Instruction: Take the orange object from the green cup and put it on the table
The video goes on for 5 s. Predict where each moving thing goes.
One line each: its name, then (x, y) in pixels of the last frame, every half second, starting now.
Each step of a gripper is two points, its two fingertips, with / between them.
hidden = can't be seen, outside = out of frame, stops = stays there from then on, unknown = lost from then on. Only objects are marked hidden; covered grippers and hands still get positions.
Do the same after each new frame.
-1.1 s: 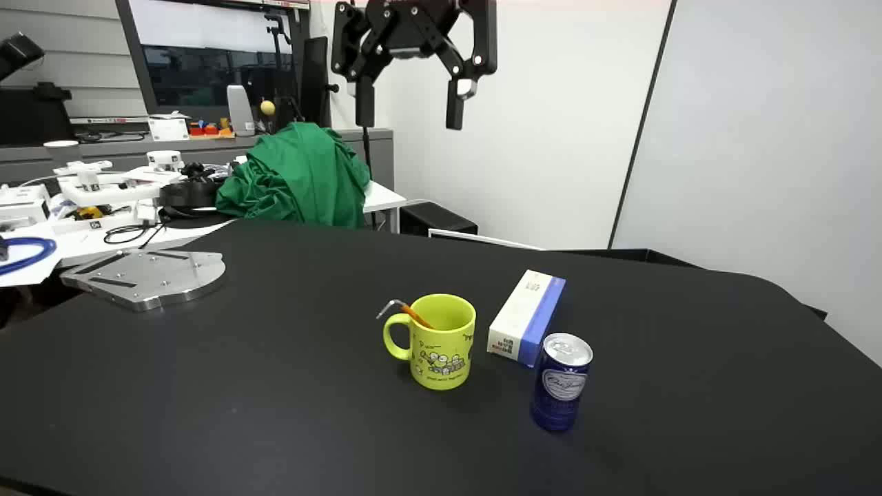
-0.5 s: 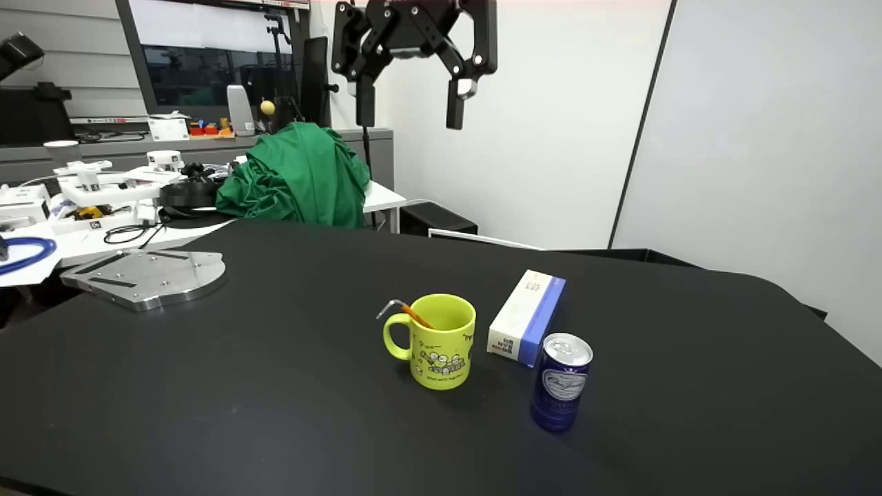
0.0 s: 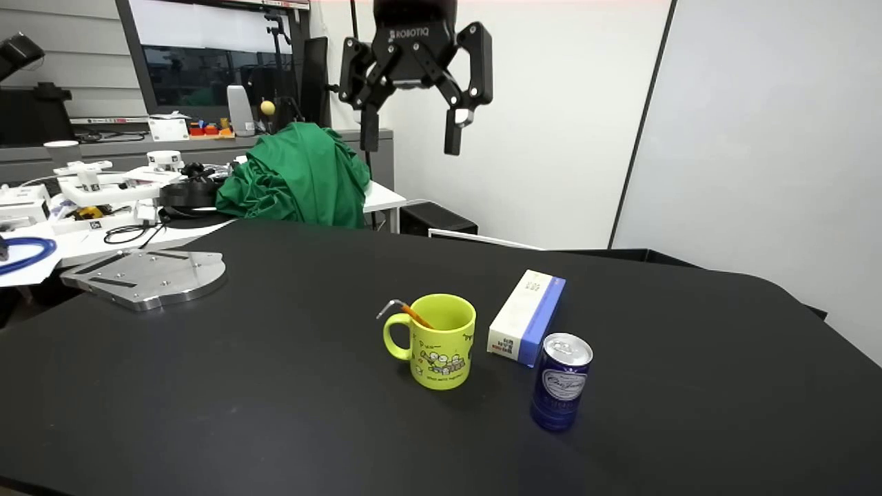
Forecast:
orange hex key: (420, 321) (420, 321) (420, 321) (420, 321) (420, 321) (420, 320) (415, 306) (408, 290) (376, 256) (343, 223) (313, 223)
lime green mug: (437, 342) (437, 342) (437, 342) (437, 342) (437, 342) (437, 341) (435, 337) (434, 331) (426, 323) (419, 314) (415, 309)
gripper: (450, 154)/(374, 151) (443, 225)/(380, 219) (428, 264)/(376, 250) (426, 299)/(377, 280) (423, 316)/(375, 294) (409, 323)/(379, 309) (392, 318)/(387, 315) (380, 282)/(375, 280) (351, 231)/(346, 230) (314, 178)/(309, 176) (292, 231)/(287, 230)

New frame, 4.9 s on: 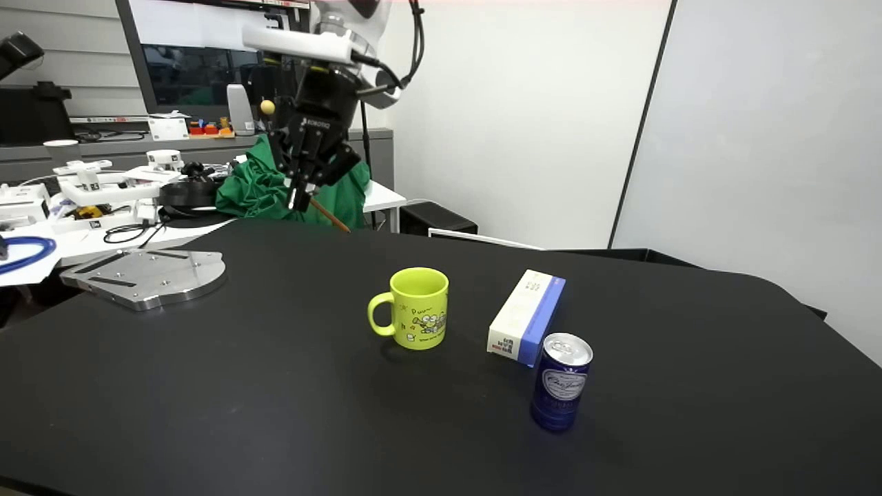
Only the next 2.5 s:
orange hex key: (321, 209) (294, 255) (283, 279) (279, 291) (279, 306) (280, 314)
gripper: (299, 212)/(293, 211) (275, 273)/(270, 271) (268, 298)/(262, 297) (263, 314)/(257, 313) (261, 332)/(255, 331) (268, 343)/(249, 339)

